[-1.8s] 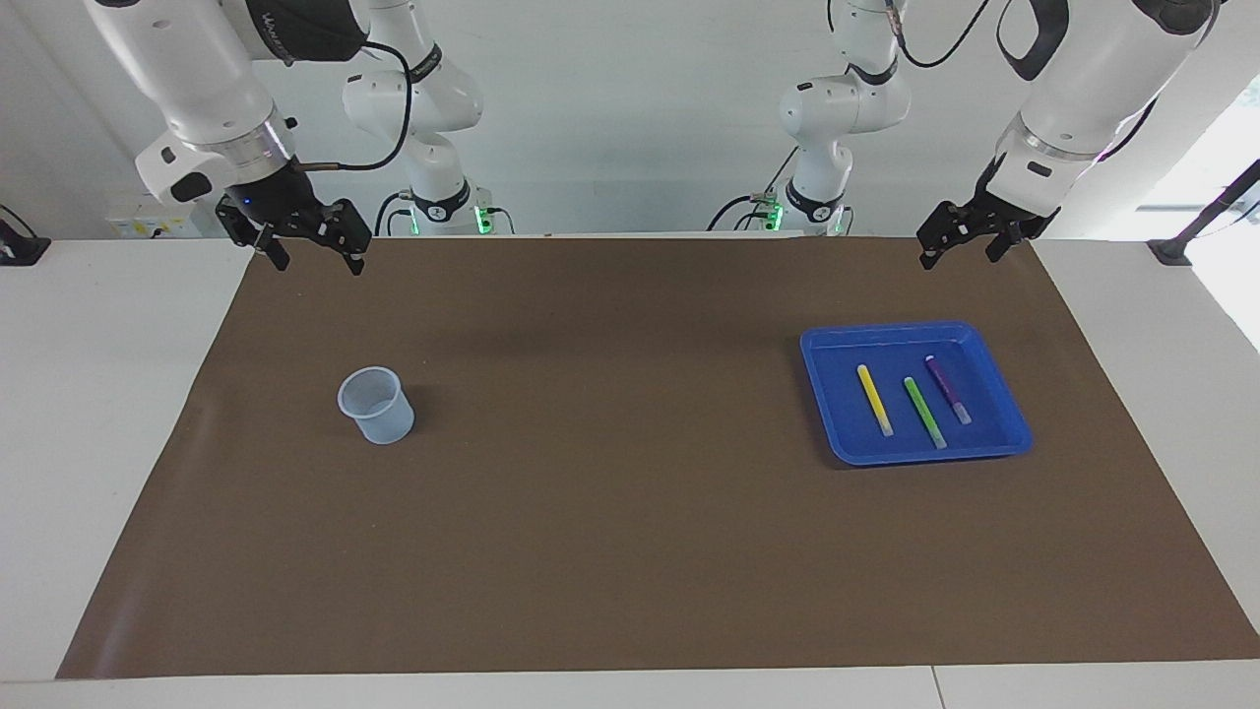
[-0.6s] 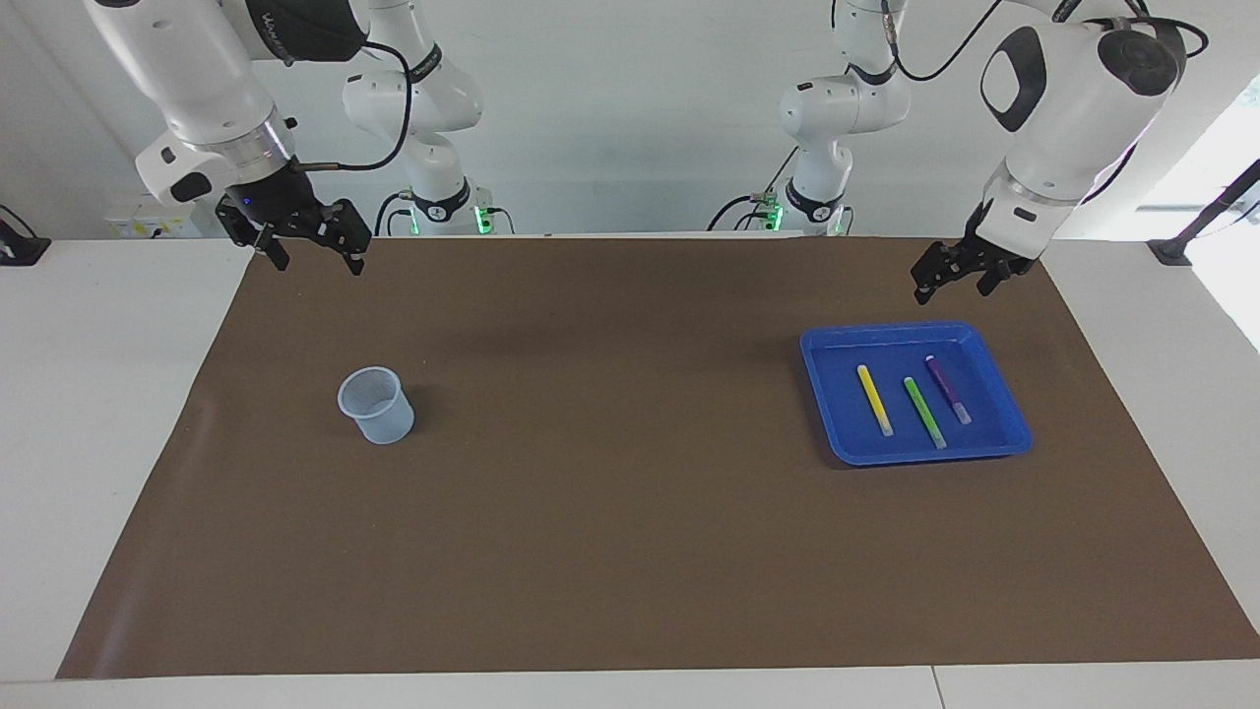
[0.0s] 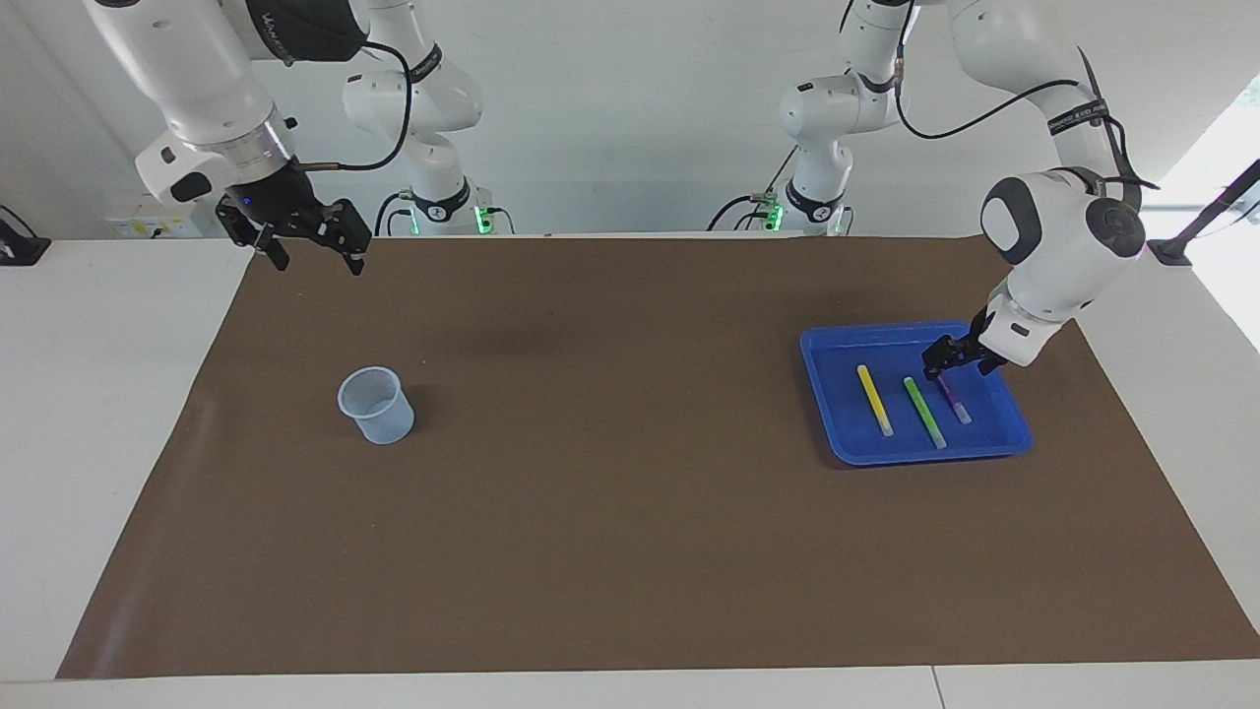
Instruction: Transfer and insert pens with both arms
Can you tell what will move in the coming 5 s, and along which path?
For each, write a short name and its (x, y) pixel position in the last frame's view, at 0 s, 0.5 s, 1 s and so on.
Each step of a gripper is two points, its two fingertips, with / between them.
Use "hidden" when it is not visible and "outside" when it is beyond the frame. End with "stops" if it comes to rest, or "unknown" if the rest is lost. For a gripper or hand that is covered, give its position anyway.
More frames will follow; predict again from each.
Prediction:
purple pen: (947, 388) (947, 388) (947, 388) (947, 388) (949, 388) (951, 388) (955, 388) (966, 364) (891, 330) (822, 296) (744, 279)
robot's left gripper: (929, 377)/(980, 372) (933, 388)/(980, 386) (940, 395)/(978, 394) (942, 401)/(971, 400) (945, 402)/(968, 401) (952, 403)/(960, 403) (954, 401)/(963, 401) (968, 379)/(976, 377) (897, 346)/(902, 341) (833, 310)/(832, 302) (736, 290)/(734, 282)
robot's right gripper: (288, 266)/(357, 270) (288, 266)/(357, 270) (288, 266)/(357, 270) (288, 266)/(357, 270) (286, 266)/(356, 270) (285, 266)/(355, 270) (286, 266)/(355, 270) (286, 266)/(356, 270) (306, 268)/(376, 269) (402, 275)/(466, 263) (500, 249)/(557, 231)

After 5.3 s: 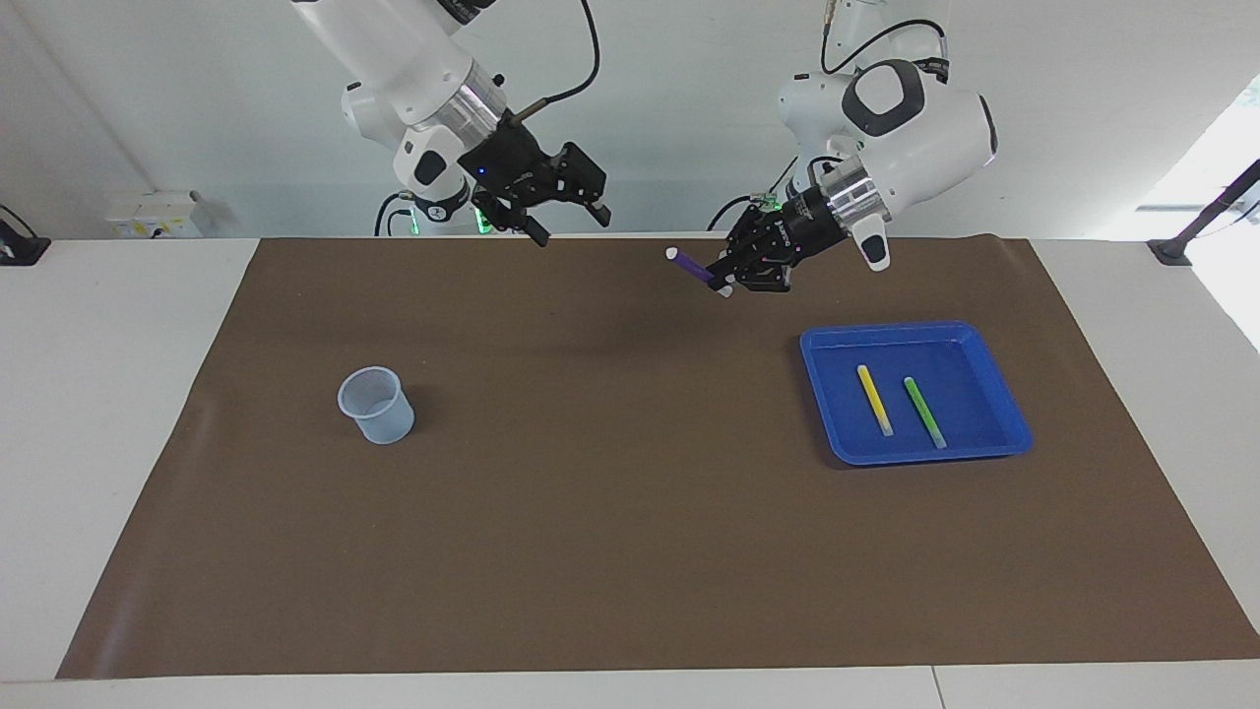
purple pen: (699, 272) (677, 274) (679, 274) (679, 274) (679, 274) (670, 281) (575, 316) (434, 361) (353, 368) (341, 378) (346, 388)
robot's left gripper: (711, 287)/(708, 278) (687, 287)/(683, 278) (690, 287)/(686, 278) (692, 288)/(687, 280) (693, 289)/(688, 280) (692, 290)/(687, 281) (716, 305)/(690, 259) (757, 319)/(736, 273) (836, 333)/(824, 290) (887, 351)/(896, 318) (899, 381)/(935, 365)
robot's right gripper: (548, 242)/(605, 223) (593, 263)/(651, 244) (627, 270)/(681, 251) (650, 270)/(678, 259) (659, 275)/(676, 269) (661, 275)/(672, 271) (563, 323)/(575, 321) (424, 363)/(436, 362) (335, 363)/(348, 362) (330, 374)/(342, 373) (329, 382)/(341, 381)

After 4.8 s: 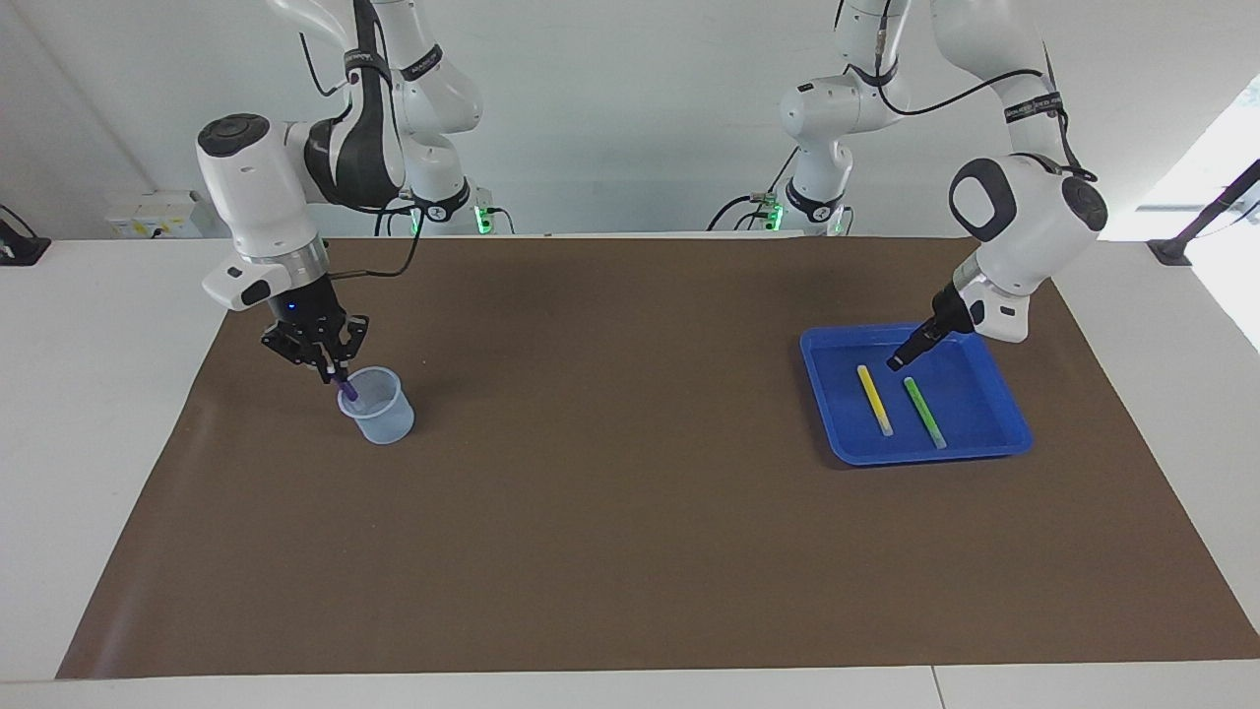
purple pen: (344, 384) (348, 393) (350, 398) (359, 410) (374, 408) stops
green pen: (925, 412) (925, 412) (925, 412) (925, 412) (931, 412) (933, 408) (950, 391) (919, 357) (834, 321) (729, 294) (641, 277)
robot's left gripper: (892, 367)/(919, 344) (904, 397)/(947, 389) (909, 417)/(953, 410) (913, 422)/(950, 418) (928, 422)/(937, 421) (929, 420)/(937, 419) (948, 403)/(957, 402) (924, 371)/(930, 367) (828, 333)/(830, 326) (737, 311)/(736, 302) (638, 290)/(636, 282)
robot's right gripper: (332, 380)/(344, 379) (333, 387)/(345, 386) (337, 391)/(349, 390) (317, 391)/(364, 386) (294, 384)/(359, 379) (289, 341)/(357, 340) (309, 299)/(380, 300) (290, 275)/(363, 279) (285, 264)/(358, 268) (304, 263)/(374, 263) (393, 262)/(458, 247)

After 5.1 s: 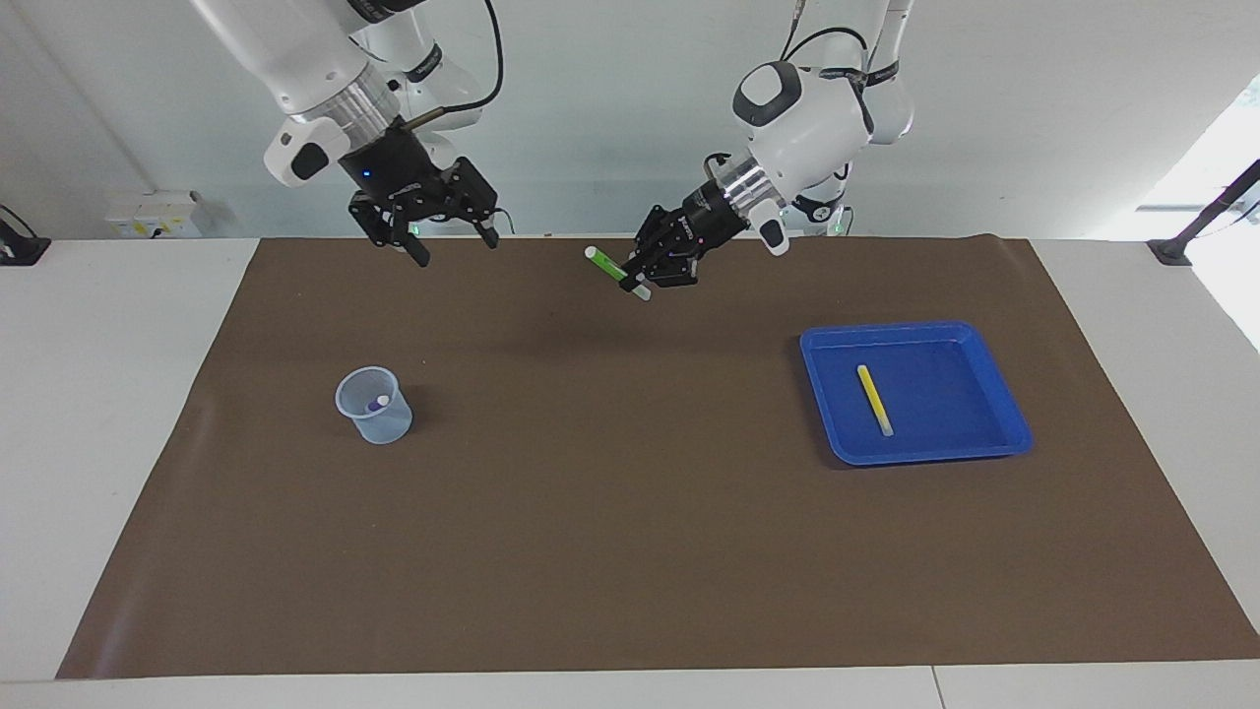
green pen: (618, 274) (612, 268) (618, 272) (620, 276) (622, 276) (595, 287) (516, 322) (425, 356) (361, 377) (354, 382) (354, 397)
robot's left gripper: (623, 288)/(620, 280) (618, 283)/(614, 275) (623, 287)/(618, 279) (626, 290)/(621, 282) (626, 290)/(621, 282) (634, 298)/(621, 277) (676, 319)/(643, 273) (744, 328)/(725, 279) (810, 324)/(806, 279) (848, 335)/(870, 304) (856, 377)/(896, 364)
robot's right gripper: (430, 262)/(493, 245) (512, 273)/(574, 251) (554, 281)/(614, 256) (576, 275)/(625, 254) (600, 269)/(612, 264) (596, 271)/(608, 267) (524, 305)/(537, 302) (398, 352)/(411, 350) (340, 365)/(353, 362) (338, 371)/(351, 368) (337, 388)/(349, 385)

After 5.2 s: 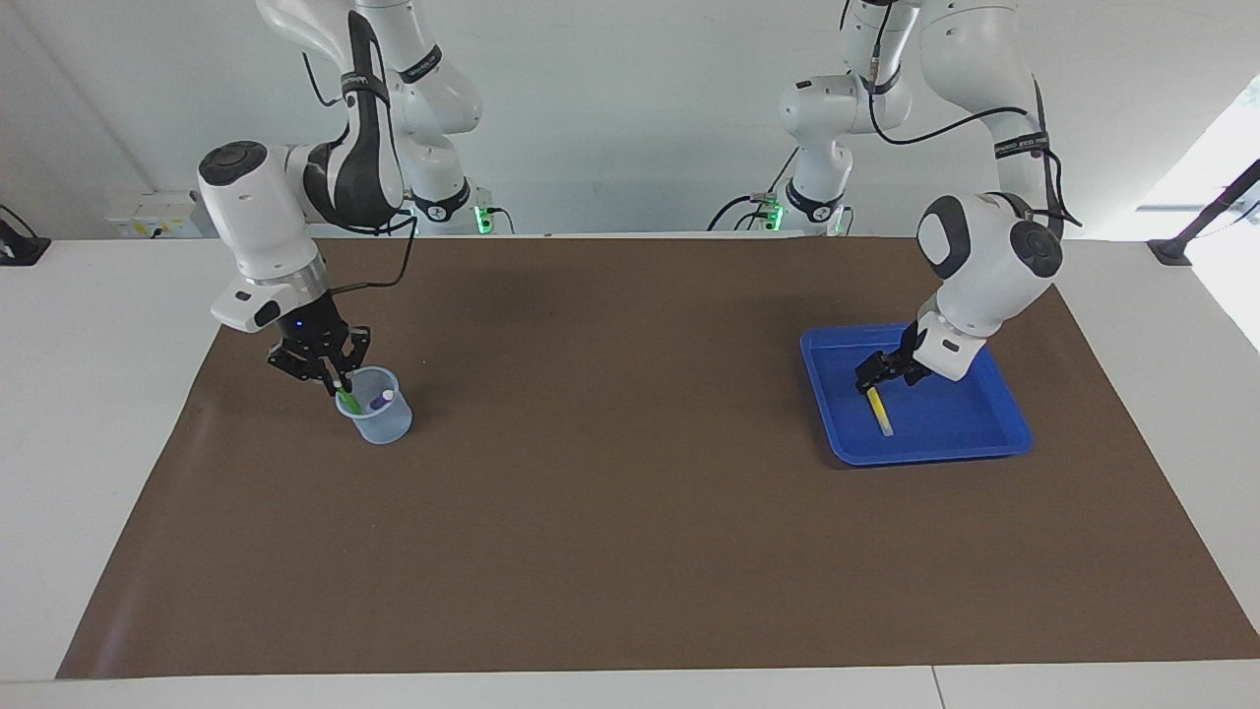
yellow pen: (874, 400) (874, 400) (876, 400) (881, 400) (897, 382) (900, 354) (854, 316) (756, 278) (678, 270) (636, 271) (629, 273)
robot's left gripper: (861, 391)/(905, 383) (862, 408)/(904, 404) (868, 411)/(895, 409) (877, 412)/(886, 411) (895, 406)/(903, 405) (908, 369)/(915, 366) (869, 331)/(870, 324) (758, 291)/(757, 282) (661, 287)/(658, 278) (644, 287)/(641, 278) (636, 288)/(632, 279)
robot's right gripper: (337, 393)/(348, 390) (338, 397)/(352, 394) (293, 398)/(354, 389) (283, 381)/(348, 377) (292, 335)/(362, 335) (279, 289)/(352, 291) (281, 278)/(354, 279) (349, 278)/(416, 268) (486, 267)/(548, 245) (548, 261)/(608, 233) (571, 276)/(630, 248)

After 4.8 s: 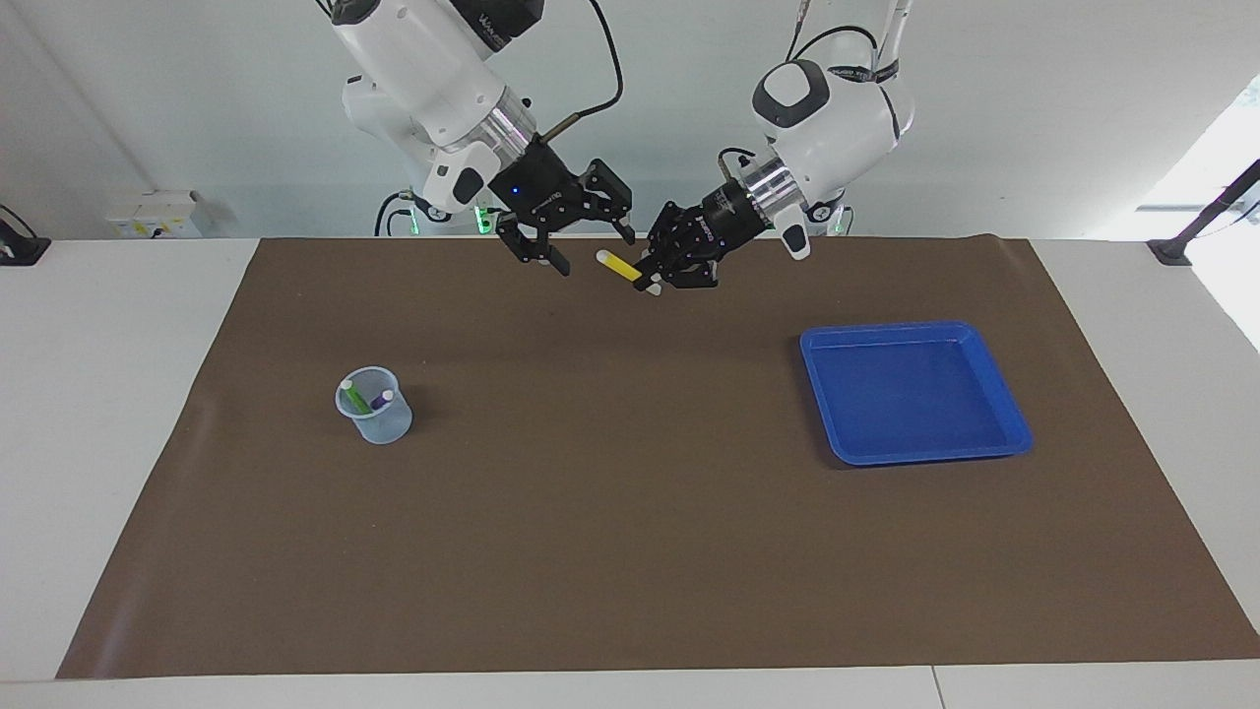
yellow pen: (628, 272) (630, 274) (630, 274) (622, 280) (556, 312) (436, 349) (413, 359) (391, 369) (370, 379) (371, 396) (372, 413)
robot's left gripper: (636, 287)/(632, 279) (637, 288)/(633, 280) (637, 289)/(633, 281) (644, 296)/(634, 276) (694, 317)/(663, 266) (770, 320)/(752, 270) (809, 327)/(818, 290) (866, 301)/(913, 283) (905, 254)/(966, 245) (921, 268)/(981, 262) (921, 253)/(984, 249)
robot's right gripper: (571, 271)/(631, 242) (575, 277)/(629, 252) (605, 269)/(616, 264) (602, 272)/(613, 267) (539, 307)/(551, 303) (412, 348)/(425, 345) (348, 348)/(360, 345) (346, 361)/(358, 358) (357, 373)/(368, 370) (360, 380)/(372, 377) (332, 379)/(389, 370)

